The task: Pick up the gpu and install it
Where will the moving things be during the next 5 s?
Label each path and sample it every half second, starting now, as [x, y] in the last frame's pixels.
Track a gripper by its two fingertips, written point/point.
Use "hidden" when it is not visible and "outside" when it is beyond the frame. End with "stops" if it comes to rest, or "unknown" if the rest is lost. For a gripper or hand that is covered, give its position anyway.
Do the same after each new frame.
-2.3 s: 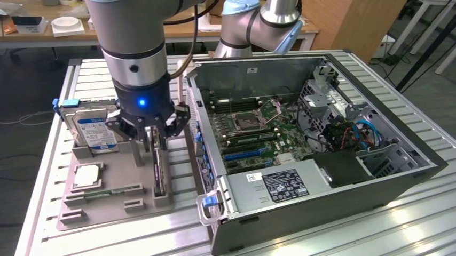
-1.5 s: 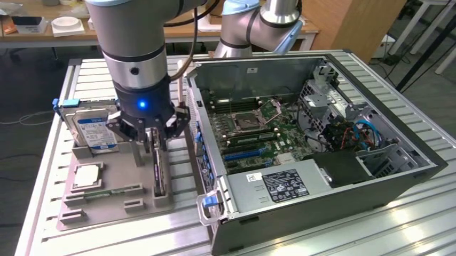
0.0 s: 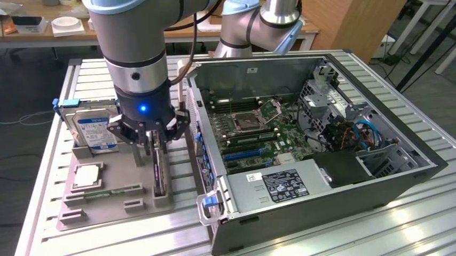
gripper: [165, 151]/[150, 153] [165, 151]/[150, 153] [165, 152]/[150, 154] [165, 153]/[150, 154] [165, 153]/[150, 154] [165, 153]/[150, 155] [164, 154]/[150, 156] [165, 157]/[150, 159] [165, 159]/[151, 161] [165, 161]/[151, 163] [165, 164]/[151, 165]

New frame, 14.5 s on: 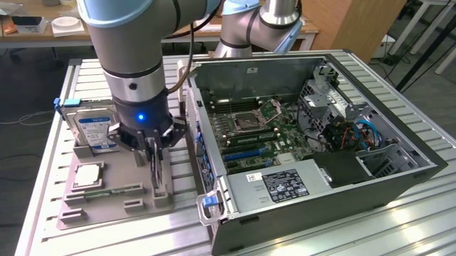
graphics card: [156, 151] [155, 148] [155, 144] [154, 141] [152, 136] [152, 132] [151, 127] [150, 122] [149, 117] [148, 114] [148, 112]
gripper: [160, 157]/[152, 158] [160, 154]/[151, 155] [159, 150]/[150, 151] [158, 146]/[149, 147] [158, 141]/[148, 142] [157, 136]/[147, 137] [156, 131]/[146, 132] [155, 126]/[145, 126] [154, 120]/[144, 121] [154, 116]/[143, 117] [153, 112]/[143, 113]

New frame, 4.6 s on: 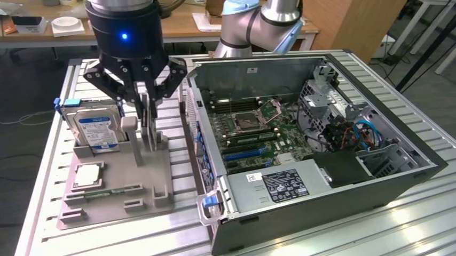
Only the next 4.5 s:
graphics card: [148, 113] [148, 111] [147, 109] [147, 107] [146, 105] [147, 105] [151, 104] [157, 104] [162, 103] [168, 103]
gripper: [154, 115]/[143, 116] [153, 111]/[142, 112] [152, 106]/[141, 107] [152, 105]/[141, 106] [152, 105]/[141, 106] [153, 105]/[142, 106] [157, 105]/[147, 106] [163, 104]/[153, 105] [169, 104]/[158, 104] [174, 103]/[163, 104]

